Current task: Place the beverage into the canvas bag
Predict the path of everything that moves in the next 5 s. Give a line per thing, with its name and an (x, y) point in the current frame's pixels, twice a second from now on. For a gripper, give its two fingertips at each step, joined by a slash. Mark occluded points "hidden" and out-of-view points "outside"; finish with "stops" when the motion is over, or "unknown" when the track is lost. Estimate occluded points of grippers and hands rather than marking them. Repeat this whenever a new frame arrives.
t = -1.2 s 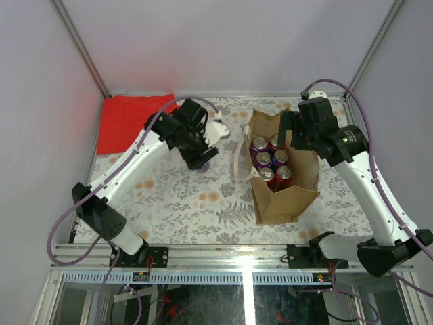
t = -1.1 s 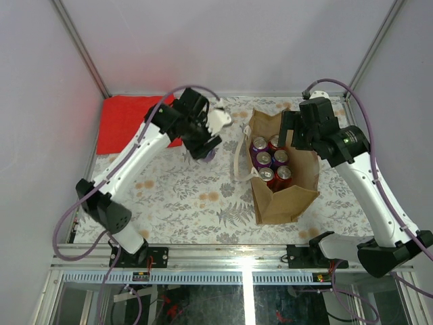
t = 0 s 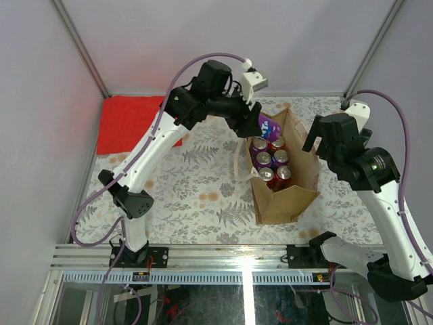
purple soda can: (267, 127) (282, 161) (274, 180) hidden hidden hidden hidden hidden hidden hidden hidden
robot's left gripper: (253, 119)/(262, 132) (273, 149)/(278, 164) (266, 168)/(267, 184) (265, 175)/(263, 191) (267, 180)/(264, 195) (268, 180)/(264, 196) (270, 181)/(264, 197) (267, 187)/(259, 202) (269, 190)/(260, 205) (269, 192)/(260, 206) (267, 195)/(260, 209)
robot's right gripper: (313, 140)/(342, 149) (320, 147)/(350, 158) (320, 154)/(350, 164) (323, 162)/(353, 174) (326, 166)/(356, 178) (326, 167)/(355, 179) (326, 170)/(355, 182) (327, 174)/(356, 187) (329, 179)/(358, 191) stops

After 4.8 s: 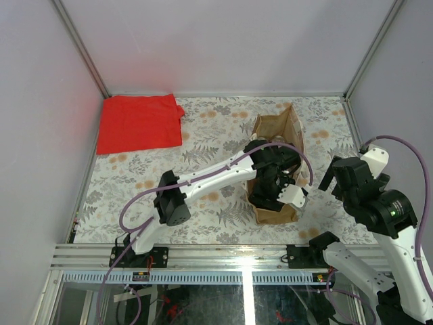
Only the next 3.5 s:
robot's left gripper: (268, 194)/(260, 208) (268, 197)/(260, 211) (274, 191)/(262, 213) (275, 189)/(264, 211) (279, 180)/(268, 205) (285, 161)/(283, 189) (269, 123)/(280, 147) (249, 139)/(260, 160)
robot's right gripper: (329, 179)/(358, 191) (329, 179)/(358, 191) (329, 180)/(359, 192) (329, 180)/(359, 192) (326, 176)/(355, 187) (325, 174)/(355, 185) (316, 151)/(346, 159) (303, 143)/(332, 150)

